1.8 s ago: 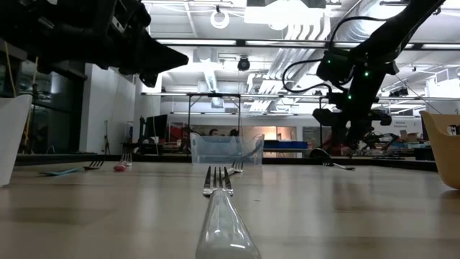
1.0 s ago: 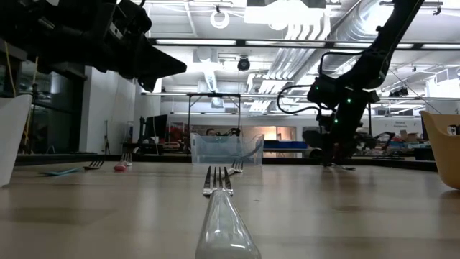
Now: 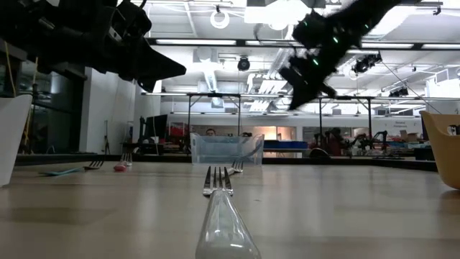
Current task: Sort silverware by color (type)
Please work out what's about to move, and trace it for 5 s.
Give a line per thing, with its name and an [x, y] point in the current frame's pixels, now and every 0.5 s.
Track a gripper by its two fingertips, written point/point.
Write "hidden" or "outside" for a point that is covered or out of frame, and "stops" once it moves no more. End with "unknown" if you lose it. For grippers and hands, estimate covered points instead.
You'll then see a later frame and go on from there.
fork with grey-blue handle: [295, 109] [249, 123] [224, 137] [229, 150] [230, 155] stops
fork with white handle: [231, 170] [231, 170] [231, 170] [231, 170] [231, 170] [231, 170] [231, 170] [239, 170] [249, 170] [259, 170] [260, 170]
robot's left gripper: [185, 71]/[185, 71] [185, 71]/[185, 71] [187, 73]/[187, 73] [188, 75]/[188, 75] [188, 76]/[188, 76] [187, 82]/[187, 82] [188, 82]/[188, 82] [187, 83]/[187, 83] stops
robot's right gripper: [290, 113]/[290, 113] [226, 111]/[227, 111] [222, 139]/[223, 139] [223, 147]/[224, 147] [219, 125]/[220, 125] [245, 105]/[245, 106] [238, 105]/[240, 107] [228, 158]/[242, 160] [244, 174]/[254, 172] [257, 173]/[259, 170] [253, 174]/[248, 172]

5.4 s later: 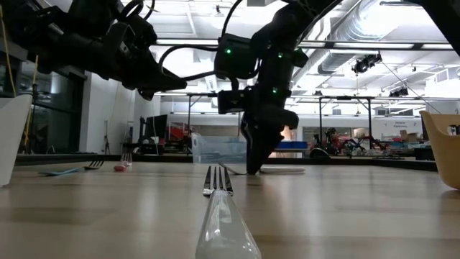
fork with white handle: [263, 170] [269, 163] [320, 108] [326, 154] [279, 174] [267, 175] [266, 175] [266, 175] [269, 175] [283, 173] [293, 135]
robot's right gripper: [259, 186]/[257, 185] [253, 169]/[253, 169] [287, 121]/[287, 121] [437, 39]/[437, 39] [432, 77]/[432, 78] [278, 134]/[284, 139] [272, 175]/[277, 176] [265, 166]/[270, 167] [273, 180]/[276, 181] [288, 175]/[288, 175] [297, 141]/[297, 141]

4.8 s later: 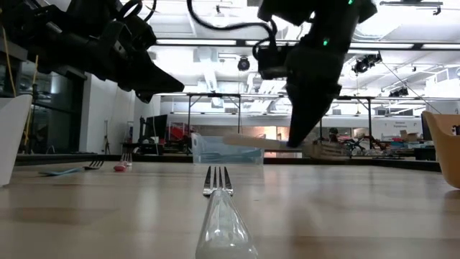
fork with white handle: [284, 145] [308, 119] [401, 103] [457, 94] hidden hidden hidden hidden hidden hidden hidden
robot's left gripper: [184, 88]/[184, 88] [184, 88]/[184, 88] [184, 88]/[184, 88] [184, 88]/[184, 88] [184, 88]/[184, 88] [177, 98]/[177, 97] [140, 112]/[140, 111] [88, 115]/[88, 115] [95, 143]/[94, 143] [103, 158]/[100, 154] [100, 166]/[97, 162]
robot's right gripper: [293, 149]/[293, 149] [330, 120]/[330, 120] outside outside outside outside [296, 109]/[296, 109] [278, 113]/[278, 113] [280, 105]/[280, 105] stops

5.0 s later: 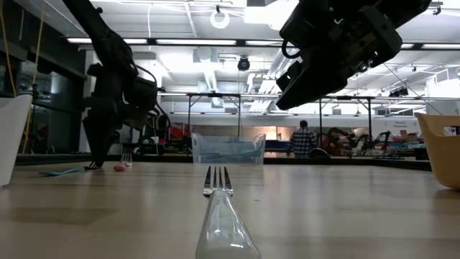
fork with blue handle: [72, 170] [70, 170] [116, 157] [173, 144] [210, 122] [233, 115] [238, 114] [241, 109] [236, 130] [234, 145] [234, 153]
robot's left gripper: [100, 166]/[97, 162] [101, 163]/[101, 162] [102, 149]/[102, 149] [162, 117]/[162, 117] [200, 91]/[200, 91] [203, 89]/[203, 89] [206, 84]/[206, 81] [179, 71]/[178, 65] stops
robot's right gripper: [280, 106]/[280, 106] [280, 106]/[280, 106] [280, 106]/[280, 106] [262, 110]/[262, 110] [229, 93]/[233, 105] [212, 106]/[213, 110] [225, 121]/[225, 121] [231, 100]/[231, 100] [226, 131]/[226, 131] [225, 140]/[225, 140] [231, 117]/[231, 117]

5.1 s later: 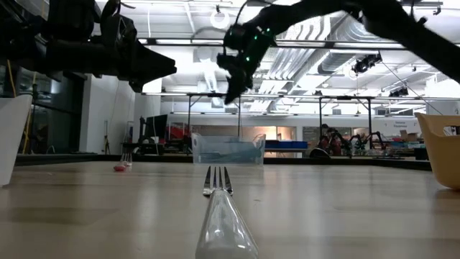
fork with white handle: [224, 220] [224, 220] [224, 220] [224, 220] [224, 220] [224, 220] [225, 221] [224, 223] [239, 209] [262, 175] [263, 145]
robot's left gripper: [177, 69]/[176, 63] [176, 76]/[175, 71] [197, 94]/[194, 87] [206, 145]/[201, 127] [217, 180]/[210, 153] [218, 184]/[215, 162] [216, 187]/[211, 166] [234, 197]/[231, 185] [213, 194]/[212, 193] [215, 152]/[215, 152] [235, 105]/[235, 105]
robot's right gripper: [227, 106]/[227, 106] [218, 107]/[218, 107] [263, 84]/[263, 84] [284, 78]/[284, 78] [284, 77]/[284, 77] [284, 77]/[284, 77] [284, 78]/[284, 78] [284, 78]/[284, 78] [284, 78]/[284, 78] [295, 84]/[295, 84] [271, 90]/[273, 96]

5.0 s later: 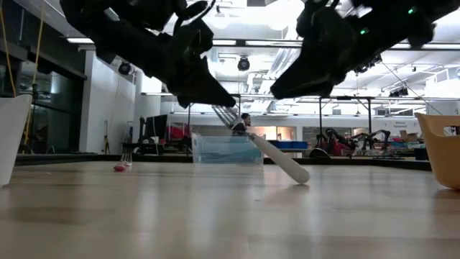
fork with white handle: [263, 145] [264, 140] [260, 142] [256, 144] [257, 142] [258, 139] [271, 126] [337, 79] [422, 53] [450, 100] [451, 130]
robot's left gripper: [235, 105]/[235, 105] [239, 97]/[239, 97] [240, 95]/[240, 95] [240, 94]/[240, 94] [243, 89]/[243, 89] [244, 86]/[244, 86] [244, 70]/[244, 68] [222, 45]/[222, 39] [215, 52]/[215, 46] [215, 54]/[214, 47] [211, 63]/[210, 56]
robot's right gripper: [271, 90]/[273, 96] [259, 124]/[264, 135] [245, 127]/[248, 137] [241, 117]/[243, 128] [240, 113]/[243, 129] [241, 120]/[242, 123] [249, 113]/[249, 114] [291, 61]/[291, 62] [401, 32]/[401, 32] outside outside

